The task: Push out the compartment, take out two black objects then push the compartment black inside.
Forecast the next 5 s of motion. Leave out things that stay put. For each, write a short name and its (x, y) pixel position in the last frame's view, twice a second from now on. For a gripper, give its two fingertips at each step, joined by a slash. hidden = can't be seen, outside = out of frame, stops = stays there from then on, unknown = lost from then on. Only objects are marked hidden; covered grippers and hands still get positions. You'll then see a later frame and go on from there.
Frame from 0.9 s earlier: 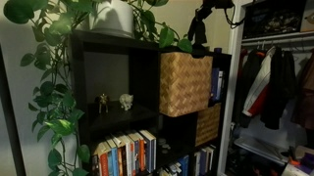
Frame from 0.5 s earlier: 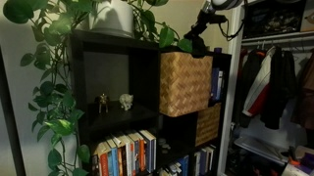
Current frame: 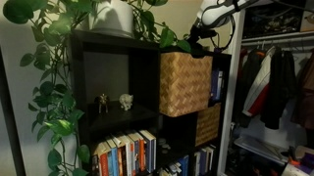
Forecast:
gripper: (187, 49)/(186, 50) (189, 42)/(184, 43) (197, 32)/(189, 35) (203, 33)/(195, 35) (203, 34)/(196, 36) (208, 25)/(199, 26) (214, 31)/(205, 30) (216, 41)/(211, 41) (214, 51)/(213, 51) (210, 58)/(209, 58) (206, 61)/(205, 61)

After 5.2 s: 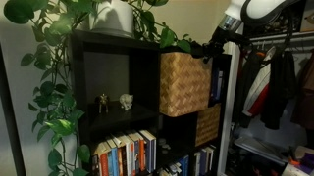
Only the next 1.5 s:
gripper: (204, 62)/(204, 62) (201, 63)/(200, 63) (197, 65)/(196, 64) (192, 67)/(191, 66)

